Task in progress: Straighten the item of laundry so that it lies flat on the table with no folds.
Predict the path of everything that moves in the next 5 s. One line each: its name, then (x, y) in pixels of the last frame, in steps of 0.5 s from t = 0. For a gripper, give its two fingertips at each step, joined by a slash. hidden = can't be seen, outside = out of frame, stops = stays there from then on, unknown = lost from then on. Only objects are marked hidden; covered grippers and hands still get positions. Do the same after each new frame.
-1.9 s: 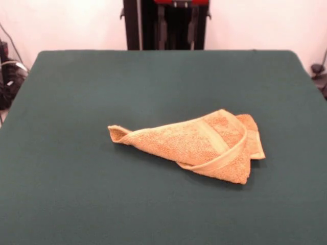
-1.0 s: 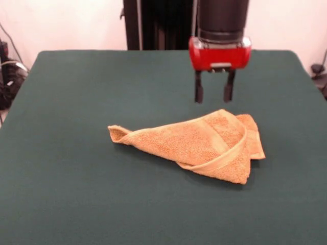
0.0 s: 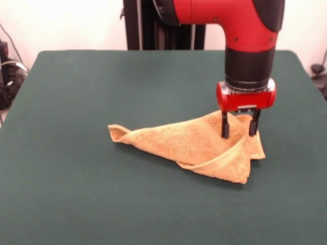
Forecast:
orange towel: (200, 144) (202, 147) (202, 148) (199, 138) (191, 111) (181, 92) (172, 72) (171, 63) (217, 66) (266, 72) (258, 88)
robot gripper: (225, 138)/(252, 136) (229, 144)/(251, 142) (232, 147)/(246, 145) (227, 123)/(239, 120) (208, 76)/(221, 71) outside outside outside outside outside outside

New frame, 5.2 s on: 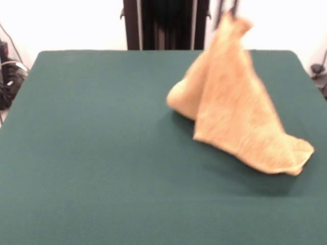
orange towel: (235, 110) (216, 143) (212, 143) (210, 143) (208, 142) (210, 147) (204, 157) (203, 159) (203, 160) (197, 162) (187, 163)
robot gripper: (216, 29)/(230, 27) (169, 74)/(182, 74) (157, 83)/(170, 82) (151, 84)/(164, 84) (144, 86)/(157, 85) (139, 106)/(152, 105) (142, 141)/(155, 140) (151, 161)/(167, 161) (153, 165)/(184, 166) (143, 147)/(179, 148) (126, 109)/(167, 111)

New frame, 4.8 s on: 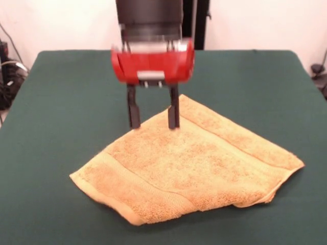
robot gripper: (135, 128)/(174, 129) (111, 81)/(156, 84) (118, 53)/(165, 57) (161, 62)/(204, 65) (186, 85)/(225, 88) (180, 111)/(215, 113) (180, 127)/(212, 128) (181, 131)/(211, 133) (177, 134)/(204, 135) (167, 130)/(192, 132) (169, 124)/(193, 125)

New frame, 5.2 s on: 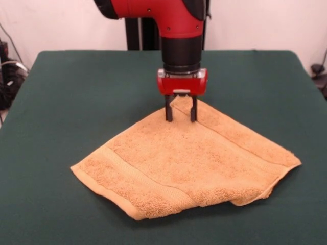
robot gripper: (169, 121)/(194, 122) (176, 87)/(199, 87) (177, 60)/(199, 61) (178, 61)/(200, 63) (176, 79)/(200, 82) (174, 102)/(199, 105) (175, 116)/(200, 120) (177, 128)/(202, 132) (177, 127)/(202, 131) (176, 127)/(201, 129) (176, 120)/(200, 122)

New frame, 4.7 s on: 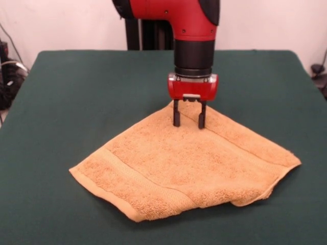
orange towel: (186, 160) (185, 152) (183, 142) (181, 131) (180, 122) (180, 120) (180, 116) (179, 113) stops
robot gripper: (176, 127)/(201, 129) (175, 118)/(199, 119) (174, 106)/(197, 108) (174, 92)/(196, 94) (175, 81)/(196, 83) (175, 79)/(196, 81) (174, 75)/(195, 77) (175, 68)/(195, 70) (177, 55)/(196, 57) (178, 45)/(197, 47) (174, 42)/(194, 44)

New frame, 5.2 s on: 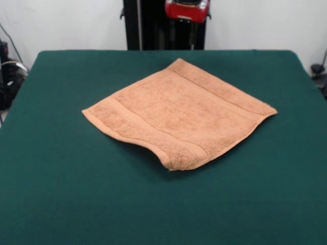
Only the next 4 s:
robot gripper: (172, 41)/(192, 44) (172, 59)/(194, 62) (170, 93)/(193, 96) (171, 107)/(194, 109) (171, 107)/(194, 109) (171, 106)/(194, 108) (171, 105)/(194, 106) (173, 90)/(195, 91) (180, 67)/(200, 68)

